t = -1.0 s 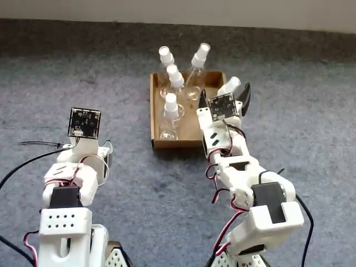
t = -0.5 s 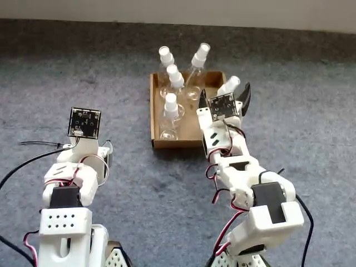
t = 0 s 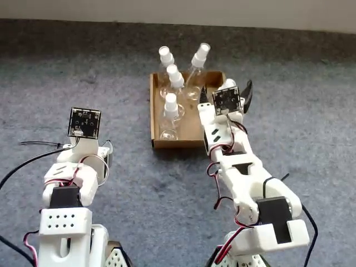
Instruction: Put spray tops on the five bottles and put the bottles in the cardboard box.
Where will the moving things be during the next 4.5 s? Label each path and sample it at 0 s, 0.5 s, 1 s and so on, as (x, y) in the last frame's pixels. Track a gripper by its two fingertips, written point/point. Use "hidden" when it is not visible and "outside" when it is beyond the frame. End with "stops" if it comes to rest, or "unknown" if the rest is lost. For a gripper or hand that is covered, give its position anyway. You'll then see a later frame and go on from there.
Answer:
left gripper: (107, 144)/(103, 144) (107, 144)/(103, 144) (107, 144)/(103, 144) (107, 144)/(103, 144) (102, 139)/(97, 140) (97, 143)/(92, 145) (102, 163)/(97, 164) (105, 179)/(100, 179) stops
right gripper: (204, 86)/(251, 80) (203, 72)/(251, 66) (205, 56)/(257, 52) (215, 38)/(246, 42) (231, 109)/(237, 108) (228, 140)/(233, 140) (228, 162)/(232, 162) (226, 182)/(231, 182) (226, 186)/(231, 186) (226, 189)/(231, 189)

